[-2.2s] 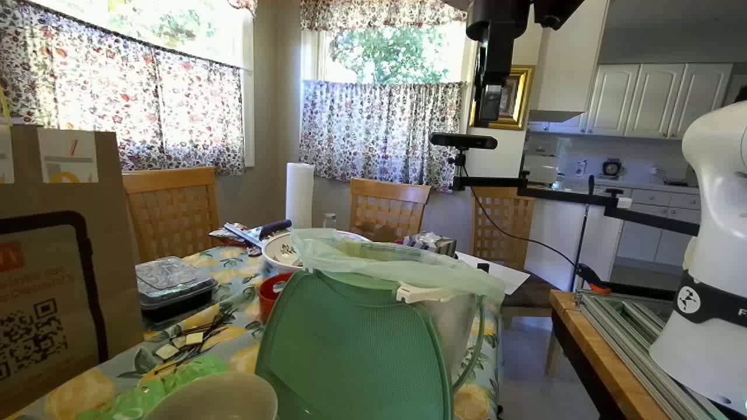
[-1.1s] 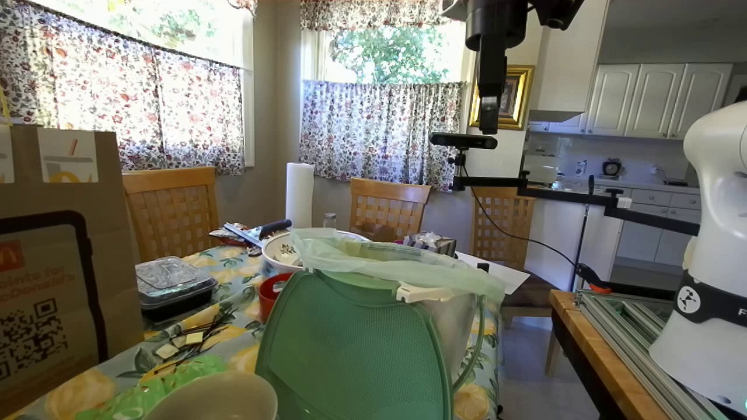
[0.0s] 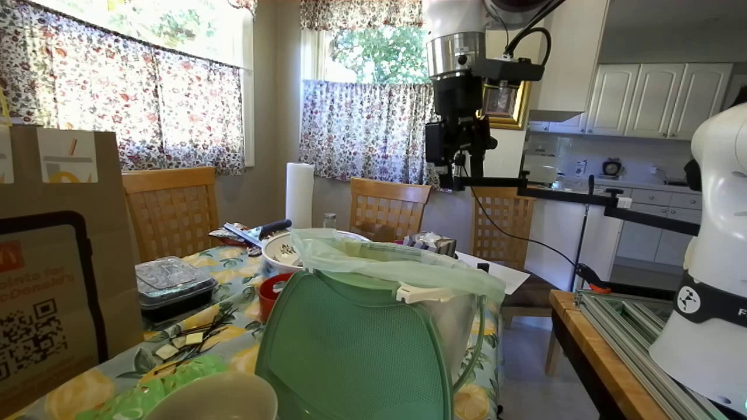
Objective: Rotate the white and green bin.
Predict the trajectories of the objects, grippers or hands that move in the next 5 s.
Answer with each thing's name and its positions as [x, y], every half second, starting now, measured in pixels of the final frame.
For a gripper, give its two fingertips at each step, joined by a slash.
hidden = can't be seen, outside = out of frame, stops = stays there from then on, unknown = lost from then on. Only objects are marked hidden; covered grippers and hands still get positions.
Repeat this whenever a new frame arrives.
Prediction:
gripper: [476, 177]/[447, 187] [475, 177]/[446, 187] [423, 170]/[393, 174] [410, 172]/[382, 177] [410, 172]/[382, 177] [386, 157]/[360, 155] [373, 158]/[357, 145] [416, 184]/[406, 181] [411, 188]/[398, 193] [412, 193]/[398, 200] [421, 209]/[405, 219]

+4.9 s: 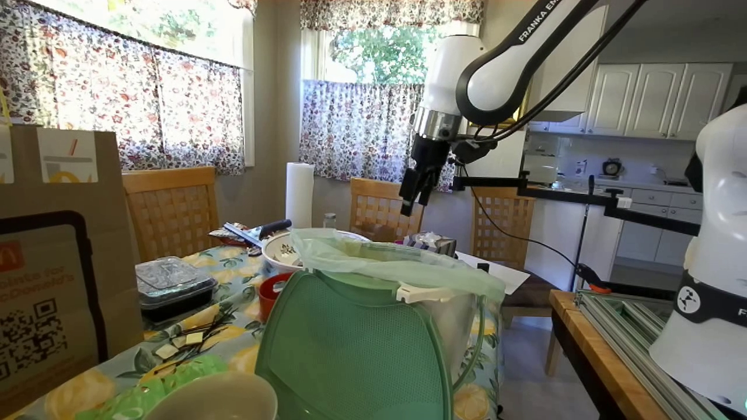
white and green bin: [379, 335] [379, 335] [379, 335] [379, 335] [379, 335] [379, 335] [379, 335] [379, 335] [379, 335] [380, 339] [393, 351]
gripper: [421, 205]/[405, 215] [417, 221]/[402, 232] [423, 230]/[409, 242] [418, 239]/[404, 252] [407, 240]/[397, 254] [402, 230]/[393, 242] [391, 223]/[377, 229] [389, 234]/[373, 237] [389, 252]/[376, 255] [385, 269]/[382, 270] [386, 284]/[386, 285]

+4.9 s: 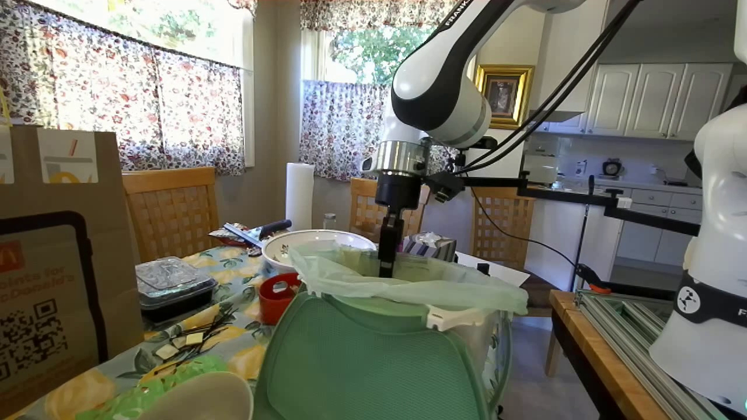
white and green bin: [390, 349] [414, 362] [424, 359] [421, 351] [418, 350] [412, 347] [430, 322] [446, 306] [452, 304] [446, 323] [435, 323]
beige cup: [197, 406] [212, 408] stops
gripper: [386, 281]/[385, 282] [384, 296]/[385, 298] [377, 293]/[379, 295] [363, 279]/[367, 288] [365, 275]/[362, 284] [375, 278]/[375, 279] [370, 255]/[373, 256] [376, 247]/[380, 247] [376, 251]/[381, 251] [375, 278]/[381, 278] [366, 285]/[372, 285]

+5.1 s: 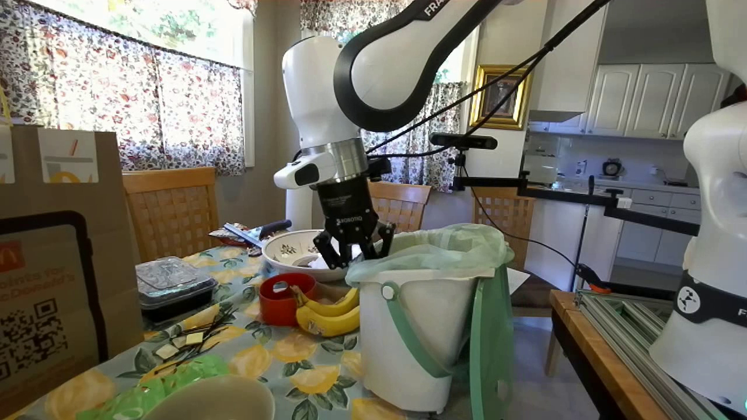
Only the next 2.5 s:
white and green bin: [432, 322] [423, 321] [416, 321] stops
gripper: [364, 285]/[370, 284] [352, 285]/[358, 285] [336, 279]/[362, 278] [327, 210]/[373, 212] [341, 162]/[371, 163] [347, 166]/[363, 169]

